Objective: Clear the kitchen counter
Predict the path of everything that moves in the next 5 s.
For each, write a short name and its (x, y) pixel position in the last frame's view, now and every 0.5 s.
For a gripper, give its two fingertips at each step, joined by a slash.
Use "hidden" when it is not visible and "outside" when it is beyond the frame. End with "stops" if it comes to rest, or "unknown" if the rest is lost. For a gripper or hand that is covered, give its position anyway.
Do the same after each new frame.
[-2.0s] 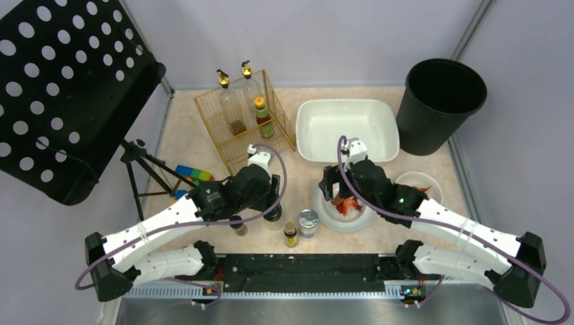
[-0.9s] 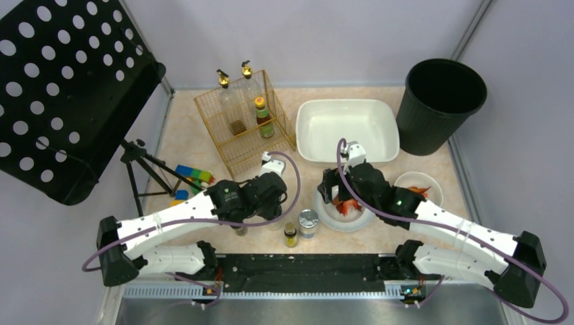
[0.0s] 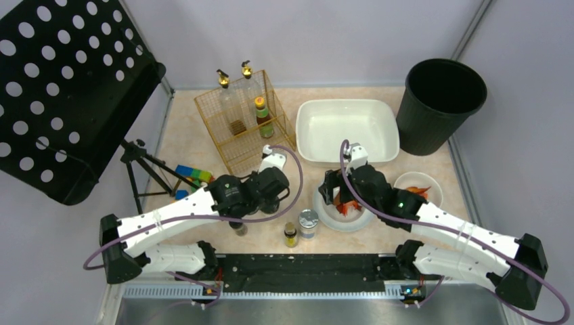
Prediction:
black-lidded glass jar: (270, 208) (263, 164) (239, 126) (228, 121) (224, 128) (226, 141) (231, 141) (232, 140) hidden (232, 140) (232, 140)
robot's left gripper: (267, 197)/(271, 198) (258, 151)/(263, 152) (228, 105)/(232, 105) (219, 99)/(223, 98) (217, 112)/(220, 112) (218, 126)/(221, 126) (214, 129)/(230, 127) (219, 125)/(237, 122) (268, 168)/(290, 177) (292, 190)/(312, 208) (300, 202)/(320, 223)
robot's right gripper: (320, 188)/(343, 180) (320, 188)/(342, 180) (317, 191)/(339, 182) (315, 192)/(336, 183) (315, 192)/(336, 182) (315, 192)/(336, 182) (315, 191)/(336, 182) (317, 191)/(338, 181) (326, 189)/(350, 180) (336, 183)/(362, 179) (336, 185)/(362, 182)

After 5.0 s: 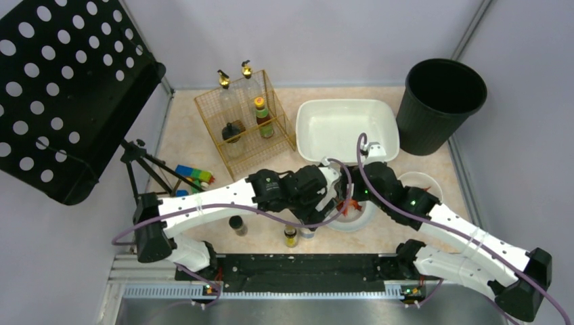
silver-lidded jar: (308, 224) (308, 224) (308, 224) hidden hidden hidden (247, 112) (247, 118) (248, 127) stops
robot's left gripper: (300, 202)/(320, 222) (301, 210)/(319, 230) (303, 214)/(316, 228) (300, 206)/(313, 220) (276, 146)/(293, 155) (239, 103)/(258, 110) (232, 101)/(251, 106) (238, 105)/(256, 109) (240, 113)/(257, 116) (240, 117)/(257, 119) (235, 114)/(260, 117)

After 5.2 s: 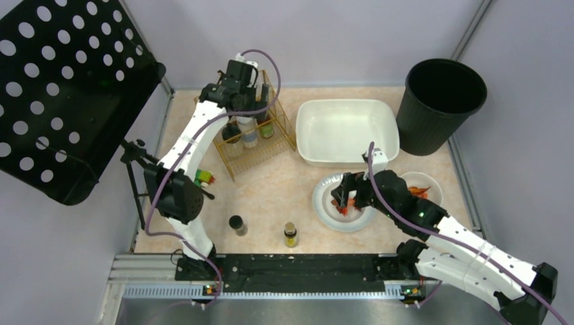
robot's left gripper: (235, 111)/(261, 114) (249, 147)/(275, 156) (238, 173)/(264, 180) (224, 177)/(251, 181) (222, 180)/(249, 184) (222, 180)/(249, 184) (222, 180)/(249, 184) (222, 180)/(250, 184) (219, 180)/(247, 184) (221, 182)/(248, 187) (223, 184)/(249, 188)
robot's right gripper: (333, 191)/(356, 186) (327, 195)/(349, 189) (300, 216)/(317, 199) (282, 235)/(297, 213) (284, 234)/(296, 218) (283, 232)/(290, 222) (283, 230)/(289, 223) (276, 207)/(282, 200) (260, 143)/(268, 137) (258, 113)/(266, 108) (259, 107)/(267, 103)

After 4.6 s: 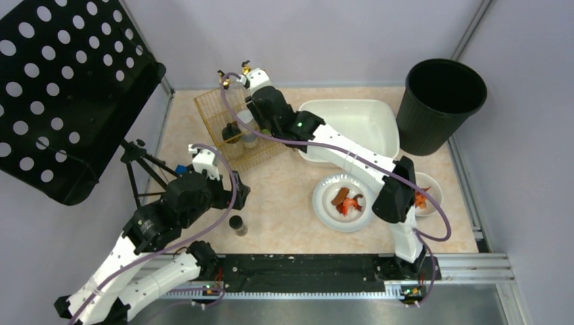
robot's left gripper: (221, 183)/(248, 188) (223, 184)/(250, 189) (225, 184)/(251, 189) (226, 184)/(252, 189) (226, 184)/(252, 189) (225, 184)/(252, 189) (225, 184)/(252, 189) (226, 184)/(253, 189) (230, 193)/(257, 196) (232, 212)/(258, 206) (223, 227)/(248, 216)
robot's right gripper: (259, 112)/(267, 108) (259, 107)/(267, 103) (267, 118)/(275, 114) (263, 113)/(270, 109) (261, 120)/(268, 117) (264, 125)/(271, 122) (264, 129)/(271, 126) (255, 127)/(274, 119) (267, 132)/(288, 123) (290, 166)/(312, 154) (292, 183)/(312, 171)

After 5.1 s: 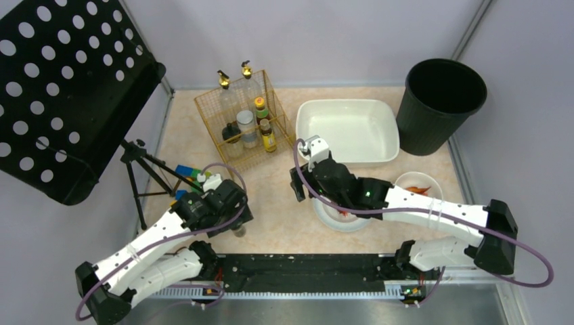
small black-capped spice shaker: (238, 225) (238, 225) (238, 212) (240, 157) (242, 149) (245, 145) stops
robot's left gripper: (223, 229)/(248, 217) (229, 229)/(243, 223) (230, 221)/(242, 218) (230, 161)/(243, 158) (233, 145)/(246, 143) (239, 148)/(251, 146) (241, 150)/(254, 148) (237, 147)/(255, 145) (234, 142)/(254, 139) (242, 172)/(260, 172) (248, 176)/(265, 177)
robot's right gripper: (292, 183)/(312, 171) (294, 183)/(313, 172) (294, 184)/(313, 174) (300, 186)/(319, 176) (309, 192)/(328, 182) (310, 192)/(329, 182) (310, 192)/(329, 182) (311, 192)/(331, 183) (334, 187)/(357, 184) (350, 202)/(372, 205) (355, 221)/(375, 229)

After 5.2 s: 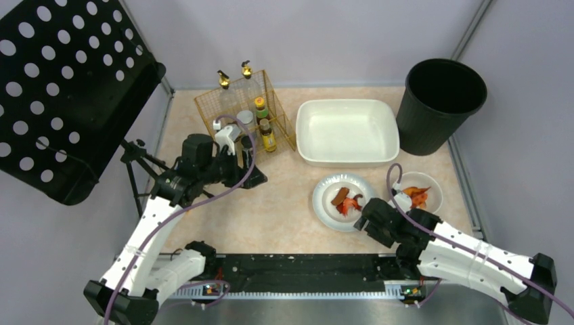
white plate with food scraps: (344, 202) (344, 202) (344, 201) (341, 197) (345, 199) (344, 200) (340, 194) (337, 167) (342, 140) (363, 97) (398, 61)
robot's right gripper: (356, 224)/(374, 235) (358, 218)/(369, 230) (357, 215)/(363, 223) (354, 211)/(354, 212) (360, 211)/(361, 212) (360, 210)/(361, 211) (357, 206)/(358, 207) (355, 180)/(356, 181) (355, 159)/(356, 160) (370, 111)/(371, 113) (426, 80)/(426, 82)

